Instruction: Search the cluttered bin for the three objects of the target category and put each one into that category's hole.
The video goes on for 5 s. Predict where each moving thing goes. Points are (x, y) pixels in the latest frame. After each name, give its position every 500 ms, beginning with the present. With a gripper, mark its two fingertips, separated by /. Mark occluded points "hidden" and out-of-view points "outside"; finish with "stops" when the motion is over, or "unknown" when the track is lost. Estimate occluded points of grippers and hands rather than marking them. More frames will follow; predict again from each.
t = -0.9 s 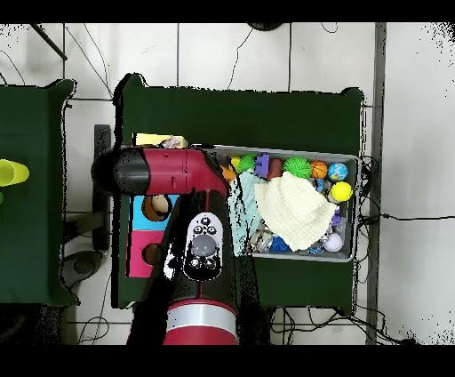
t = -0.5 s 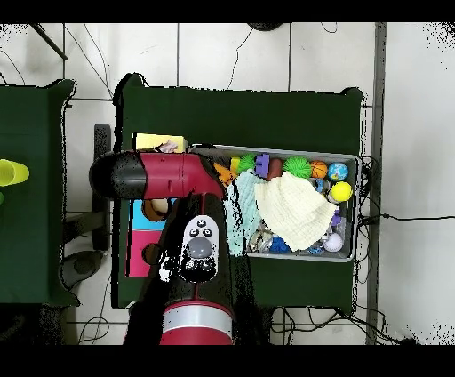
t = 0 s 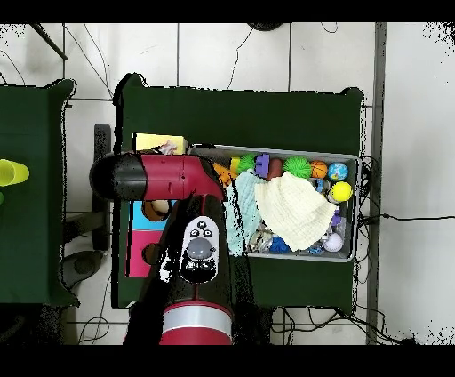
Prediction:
gripper: (158, 159)/(158, 159) (148, 159)/(163, 162) (141, 156)/(156, 160) (138, 151)/(154, 155) (138, 150)/(150, 153) (145, 151)/(145, 151) (158, 146)/(158, 146) (164, 148)/(164, 148) (166, 151)/(166, 151) (166, 154)/(166, 154) (164, 156)/(164, 156)

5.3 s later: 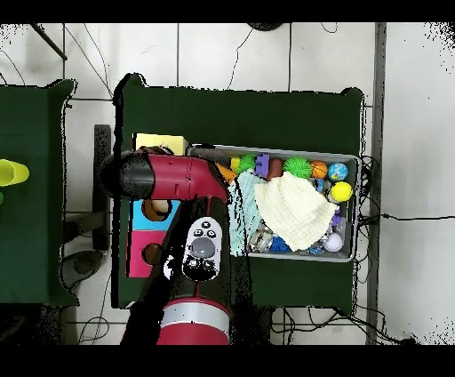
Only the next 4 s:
gripper: (165, 154)/(165, 154) (164, 153)/(164, 153) (159, 161)/(159, 161) (159, 161)/(159, 161) (158, 161)/(158, 161) (150, 162)/(150, 162) (152, 154)/(152, 154) (169, 146)/(169, 146) unknown

